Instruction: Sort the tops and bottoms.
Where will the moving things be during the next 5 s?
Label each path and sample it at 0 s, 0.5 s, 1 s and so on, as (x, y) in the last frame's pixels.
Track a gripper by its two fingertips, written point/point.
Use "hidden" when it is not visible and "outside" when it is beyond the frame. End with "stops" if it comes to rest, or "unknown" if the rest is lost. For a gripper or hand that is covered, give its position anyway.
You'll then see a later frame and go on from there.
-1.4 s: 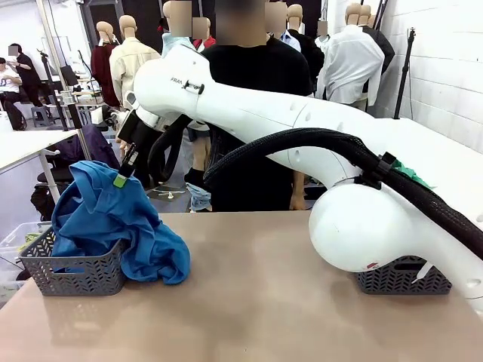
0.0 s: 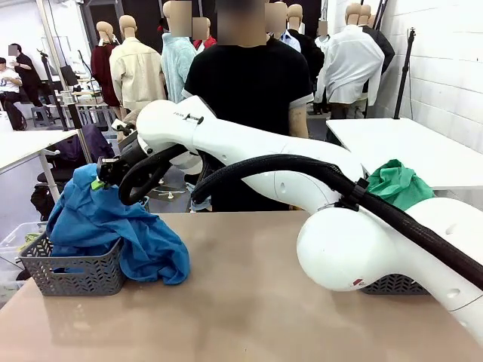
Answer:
blue garment: (115, 226) (109, 219) (104, 212) (98, 205) (111, 220) (113, 238) (113, 241) (116, 240) stops
gray plastic basket: (78, 258) (78, 258) (78, 258) (78, 258) (78, 258) (78, 258) (78, 258) (81, 244) (88, 248) stops
robot's right gripper: (100, 188)/(98, 187) (100, 181)/(98, 180) (91, 172)/(88, 170) (78, 130)/(75, 127) (107, 156)/(105, 153) (127, 197)/(125, 195) (124, 213)/(121, 210) (135, 220)/(117, 208) (129, 209)/(101, 192) (133, 185)/(102, 174) (191, 186)/(159, 190)

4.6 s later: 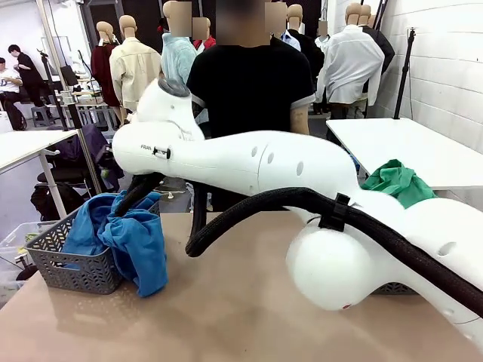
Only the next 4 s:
robot's left gripper: outside outside outside outside outside outside outside outside (55, 181)/(32, 170)
robot's right gripper: (143, 181)/(111, 174) (196, 192)/(164, 197) (190, 182)/(158, 186) (248, 181)/(217, 201) (235, 244)/(198, 243) (243, 232)/(206, 237) (239, 232)/(202, 237) (286, 223)/(247, 231) (380, 244)/(333, 232)

